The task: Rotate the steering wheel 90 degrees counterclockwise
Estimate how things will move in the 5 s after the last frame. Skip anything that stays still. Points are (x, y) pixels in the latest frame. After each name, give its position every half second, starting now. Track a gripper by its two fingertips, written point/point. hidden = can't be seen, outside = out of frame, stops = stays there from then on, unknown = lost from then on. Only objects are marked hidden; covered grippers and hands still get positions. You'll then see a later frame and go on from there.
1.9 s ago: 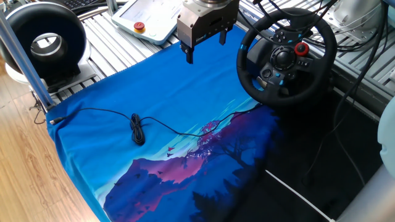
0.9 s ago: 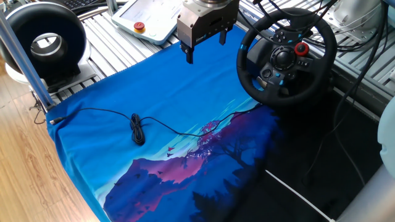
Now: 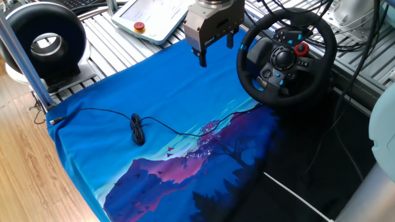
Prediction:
robot gripper: (204, 67)/(230, 48) (210, 64)/(229, 51) (216, 60)/(224, 55) (218, 59)/(222, 57) (218, 59)/(220, 58) (217, 59)/(220, 58) (216, 60)/(219, 59) stops

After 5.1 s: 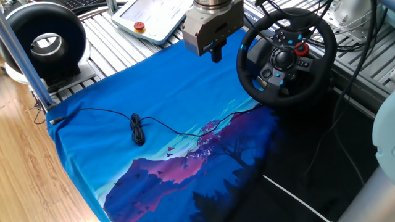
robot gripper: (215, 62)/(218, 61) (215, 63)/(218, 62) (215, 64)/(218, 63) (214, 65)/(218, 64) (213, 68)/(216, 67) stops

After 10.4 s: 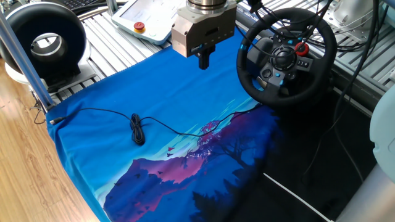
robot gripper: (203, 69)/(206, 68) (204, 70)/(207, 68) (204, 70)/(207, 68) (205, 70)/(208, 69) (214, 73)/(217, 72) (227, 76)/(229, 74) (243, 78)/(245, 76) (252, 81)/(254, 79) (254, 83)/(255, 81) (249, 87)/(251, 84) (244, 89)/(245, 86)

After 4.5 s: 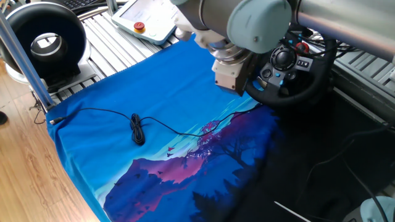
robot gripper: (249, 87)/(251, 84) (244, 89)/(245, 86) (238, 90)/(240, 88) (236, 91)/(238, 89) (237, 91)/(239, 88) (240, 87)/(242, 85) (240, 84)/(242, 82) (239, 81)/(241, 79) (239, 78)/(241, 76) (239, 78)/(241, 75) (238, 74)/(240, 72)

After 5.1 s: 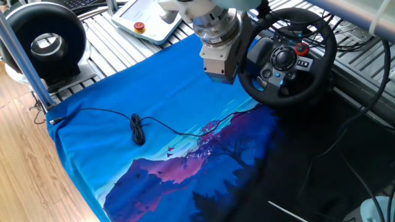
robot gripper: (238, 73)/(239, 71) (237, 72)/(239, 70) (239, 73)/(241, 71) (248, 76)/(250, 73) (264, 87)/(266, 84) (270, 89)/(272, 86) (278, 91)/(280, 89) (288, 89)/(290, 86) (291, 86)/(293, 84) stops

